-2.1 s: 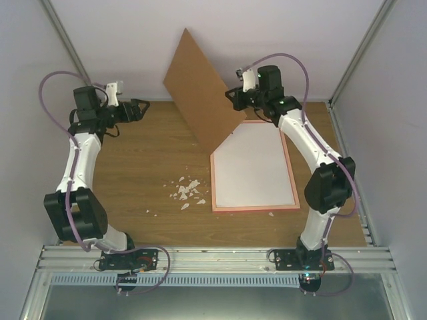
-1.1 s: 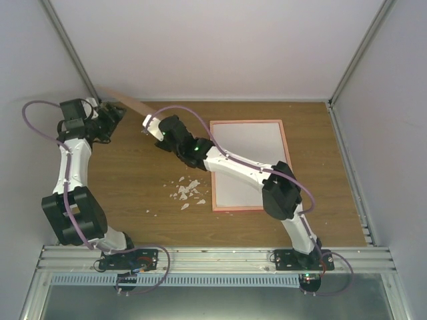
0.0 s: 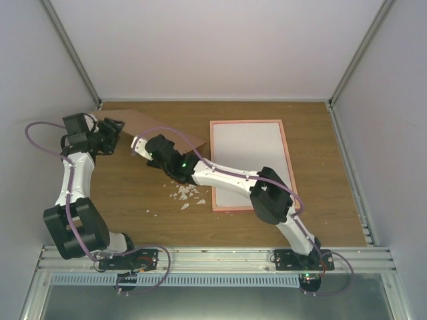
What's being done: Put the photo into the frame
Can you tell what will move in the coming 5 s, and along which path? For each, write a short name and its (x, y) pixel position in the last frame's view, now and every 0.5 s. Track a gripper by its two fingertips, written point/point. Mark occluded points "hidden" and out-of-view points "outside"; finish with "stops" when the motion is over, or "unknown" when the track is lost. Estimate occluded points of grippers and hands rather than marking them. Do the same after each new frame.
brown backing board: (148, 133) (147, 138) (139, 133) (152, 104) (188, 114) (224, 123) (255, 130) (267, 129) (272, 132) (268, 137) (262, 142)
pink picture frame: (252, 165) (252, 165) (252, 165) (252, 165) (252, 165) (252, 165) (252, 165) (252, 165) (252, 165) (243, 165) (230, 165)
robot's left gripper: (118, 136)/(122, 123) (120, 136)/(121, 133) (118, 133)/(119, 132) (122, 106)/(122, 106) (160, 116)/(160, 116) (163, 118)/(164, 116) (170, 131)/(181, 130) (199, 146)/(213, 147) (206, 151)/(218, 154) (197, 157)/(207, 161) (184, 153)/(193, 157)
robot's right gripper: (150, 143)/(151, 143) (142, 153)/(145, 147) (141, 163)/(151, 139) (205, 99)/(219, 87) (234, 112)/(239, 112) (242, 121)/(242, 121) (277, 123)/(277, 123) (297, 125)/(298, 125) (299, 129)/(299, 130) (297, 134)/(297, 134) (291, 140)/(291, 140)

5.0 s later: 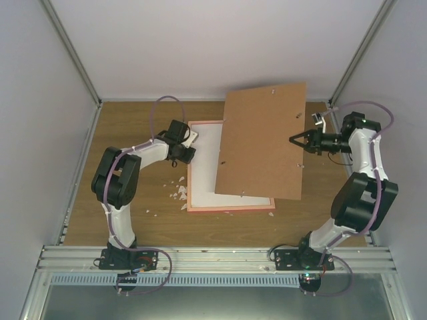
brown backing board: (262, 142) (254, 146) (244, 150) (243, 152) (243, 153) (242, 153) (241, 154) (237, 156) (233, 157) stops
robot's left gripper: (185, 152)/(193, 156) (178, 126)/(193, 134) (190, 142)/(201, 160) (227, 175)/(228, 198) (230, 175)/(230, 198) (229, 178)/(229, 202) (222, 177)/(222, 200) (234, 156)/(233, 180) (275, 161)/(269, 183) (279, 170)/(271, 191) (276, 178)/(268, 195)
robot's right gripper: (290, 140)/(290, 140) (285, 143)/(285, 143) (271, 149)/(271, 149) (270, 149)/(270, 149) (269, 150)/(269, 150) (268, 150)/(268, 151) (268, 151)/(268, 151) (264, 152)/(264, 152) (261, 151)/(261, 152) stops

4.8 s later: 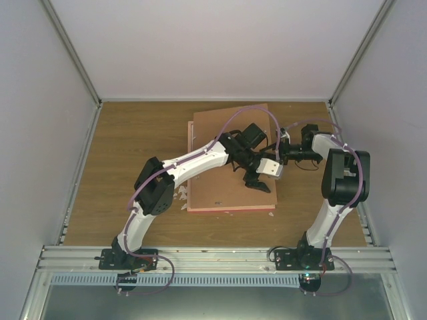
robot's left gripper: (277, 174)/(270, 193) (272, 180)/(264, 195) (237, 160)/(234, 177) (181, 128)/(190, 136) (177, 136)/(187, 142) (188, 139)/(197, 145) (183, 137)/(193, 143) (177, 145)/(184, 148) (180, 151)/(184, 153) stops
robot's right gripper: (260, 152)/(260, 152) (260, 152)/(260, 153) (260, 154)/(260, 154) (260, 154)/(260, 154) (260, 152)/(260, 152) (261, 152)/(261, 152) (262, 151)/(262, 152) (257, 152)/(257, 152) (253, 153)/(253, 153) (252, 154)/(252, 155) (251, 156)/(255, 160)

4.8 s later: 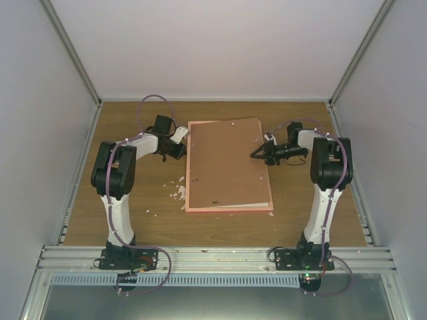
robot's left gripper: (183, 151)/(187, 153) (183, 151)/(187, 153) (183, 151)/(187, 153) (180, 152)/(186, 155) (180, 165)/(185, 168) (184, 169)/(193, 176) (192, 171)/(201, 181) (187, 164)/(195, 172) (190, 168)/(199, 178) (191, 168)/(200, 179) (190, 166)/(198, 177)
robot's right gripper: (251, 156)/(253, 160) (254, 153)/(262, 158) (256, 155)/(265, 159) (254, 155)/(259, 154) (223, 172)/(224, 170) (221, 183)/(222, 181) stops

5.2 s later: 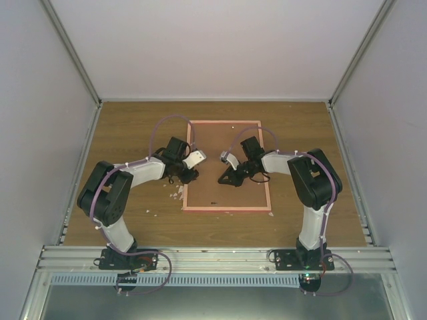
brown backing board: (226, 165) (226, 165) (226, 165) (226, 165) (226, 165) (226, 165) (226, 165) (226, 165) (226, 165) (226, 165) (217, 170)
pink picture frame: (226, 165) (226, 165) (226, 165) (226, 165) (226, 165) (226, 165) (226, 165) (226, 165) (226, 165) (226, 165) (217, 170)
robot's left gripper: (190, 166)/(197, 175) (183, 169)/(193, 181) (185, 168)/(194, 178) (184, 169)/(191, 176) (177, 166)/(184, 169) (179, 172)/(186, 175) (179, 171)/(186, 174) (179, 171)/(186, 174) (179, 171)/(186, 174) (179, 171)/(186, 174) (169, 167)/(178, 170)
robot's right gripper: (220, 182)/(220, 181) (220, 182)/(220, 181) (220, 182)/(221, 181) (220, 181)/(221, 180) (207, 178)/(208, 177) (192, 179)/(192, 176) (191, 185)/(191, 181) (193, 185)/(193, 180) (189, 180)/(190, 174) (189, 181)/(189, 178) (181, 188)/(180, 185)

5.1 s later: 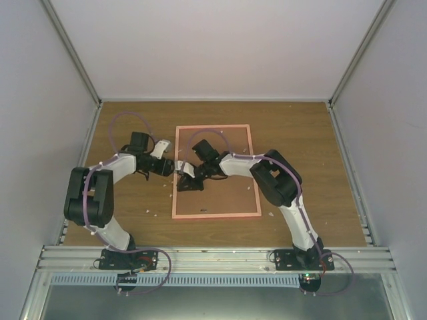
robot's left gripper: (166, 165)/(176, 168) (156, 140)/(173, 151) (191, 125)/(203, 145) (230, 169)/(231, 184) (240, 177)/(239, 188) (241, 181)/(240, 187) (244, 186)/(243, 189) (247, 186)/(246, 188) (250, 188)/(249, 190) (250, 186)/(250, 188) (245, 180)/(245, 183)
robot's right gripper: (178, 190)/(178, 186) (187, 156)/(188, 149) (251, 146)/(258, 142) (254, 166)/(263, 165) (247, 170)/(257, 166) (247, 169)/(257, 165) (246, 167)/(255, 163) stops

